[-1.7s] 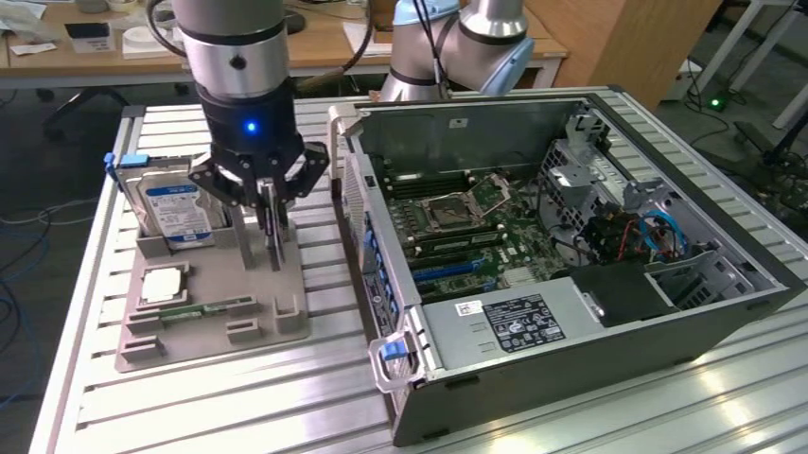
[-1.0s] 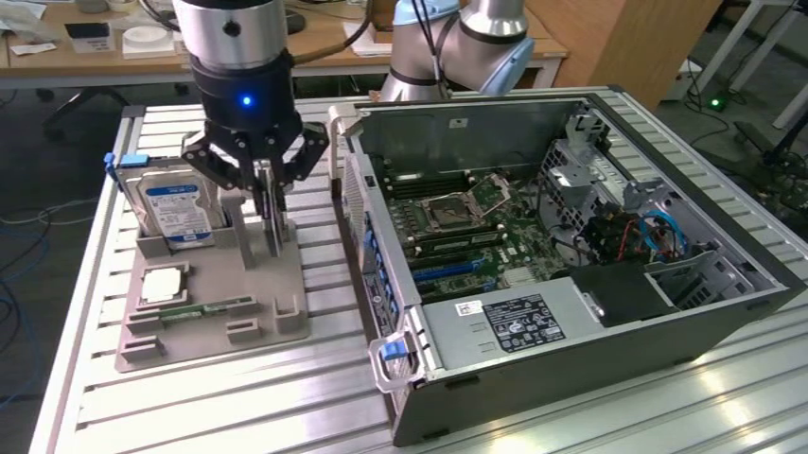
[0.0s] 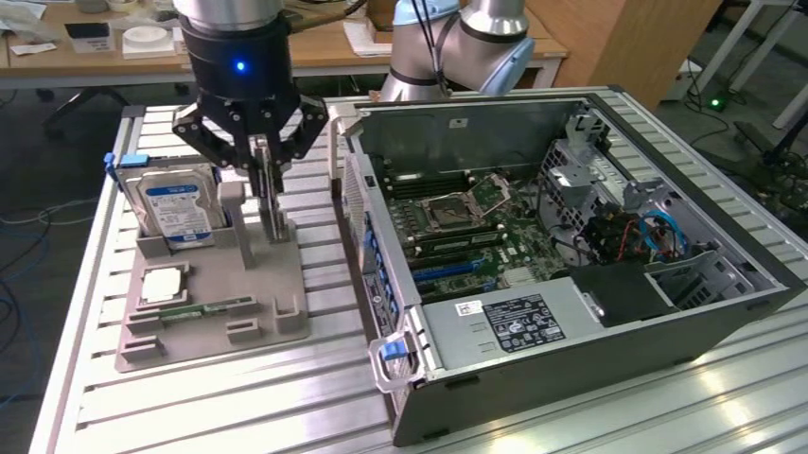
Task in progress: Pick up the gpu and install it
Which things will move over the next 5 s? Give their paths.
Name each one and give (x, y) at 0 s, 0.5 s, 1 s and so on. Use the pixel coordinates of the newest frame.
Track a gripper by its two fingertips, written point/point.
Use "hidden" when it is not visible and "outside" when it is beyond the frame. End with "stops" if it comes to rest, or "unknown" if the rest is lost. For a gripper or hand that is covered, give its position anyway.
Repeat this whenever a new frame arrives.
graphics card: (264, 183) (263, 172) (262, 161) (260, 149) (270, 146) (279, 143) (289, 140) (299, 138) (310, 138) (323, 136) (337, 135)
gripper: (276, 190)/(259, 192) (275, 179)/(257, 182) (273, 169)/(255, 171) (272, 159)/(253, 161) (271, 153)/(252, 155) (281, 152)/(262, 154) (294, 151)/(275, 153) (309, 149)/(291, 151) (319, 149)/(301, 150) (329, 148)/(311, 149) (342, 147)/(325, 148)

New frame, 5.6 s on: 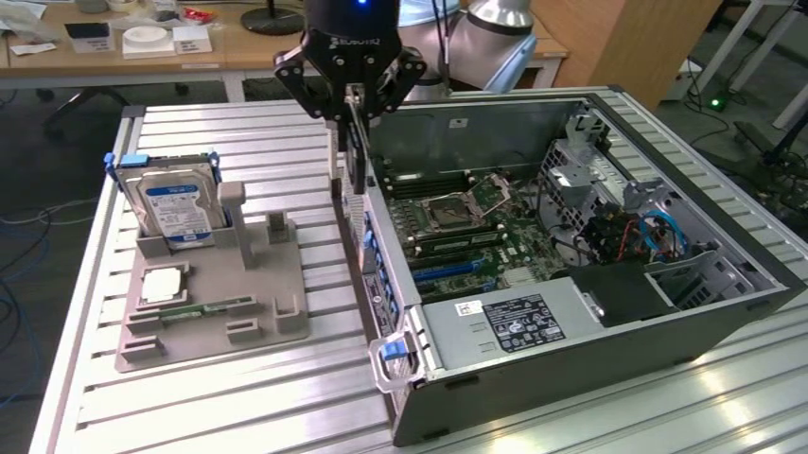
graphics card: (356, 134) (369, 132) (382, 131) (395, 130) (408, 130) (421, 129) (434, 129) (447, 129) (459, 128) (469, 128) (480, 127)
gripper: (357, 145)/(340, 147) (370, 144)/(353, 146) (381, 143)/(365, 144) (394, 142)/(377, 143) (408, 141)/(392, 142) (421, 140)/(405, 141) (433, 139)/(417, 140) (445, 137)/(430, 138) (456, 136)/(441, 137) (466, 135)/(451, 136) (476, 135)/(462, 136)

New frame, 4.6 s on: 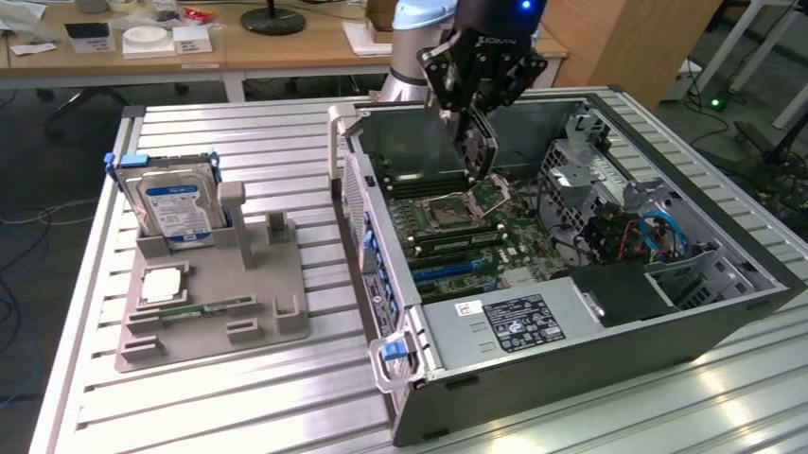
graphics card: (471, 127) (482, 127) (493, 127) (504, 127) (513, 127) (517, 127) (521, 127) stops
gripper: (468, 135)/(453, 136) (477, 135)/(463, 136) (488, 134)/(474, 135) (501, 133)/(487, 134) (513, 132)/(499, 133) (524, 131)/(511, 132) (532, 130)/(519, 131) stops

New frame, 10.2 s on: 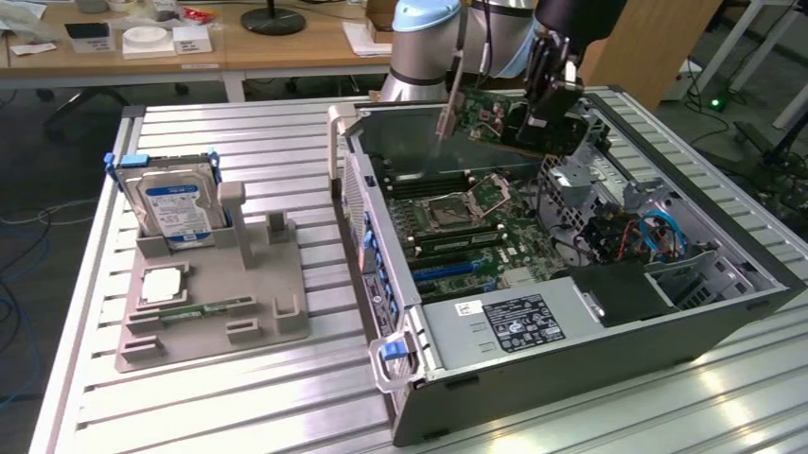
graphics card: (511, 121) (512, 123) (512, 124) (512, 126) (513, 127) (513, 128) (513, 129) (512, 131) (510, 136) (507, 141) (506, 147)
gripper: (523, 130)/(525, 139) (523, 131)/(526, 139) (524, 132)/(528, 140) (524, 133)/(529, 142) (523, 135)/(529, 144) (523, 136)/(529, 145) (523, 136)/(529, 145) (523, 137)/(529, 146) (523, 141)/(530, 150) (518, 147)/(525, 155) (516, 151)/(523, 160)

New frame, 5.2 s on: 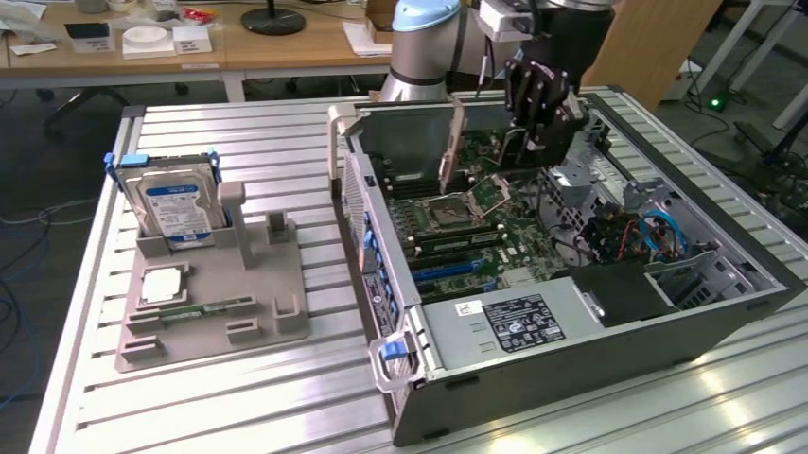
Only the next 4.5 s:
graphics card: (505, 149) (503, 153) (500, 158) (498, 163) (495, 167) (492, 172) (488, 176) (484, 180) (480, 184) (476, 188)
gripper: (516, 152)/(523, 161) (516, 155)/(523, 163) (510, 159)/(517, 168) (511, 164)/(518, 173) (510, 167)/(517, 177) (504, 172)/(511, 181) (503, 178)/(510, 187) (502, 180)/(508, 190) (499, 185)/(505, 195) (488, 189)/(494, 199)

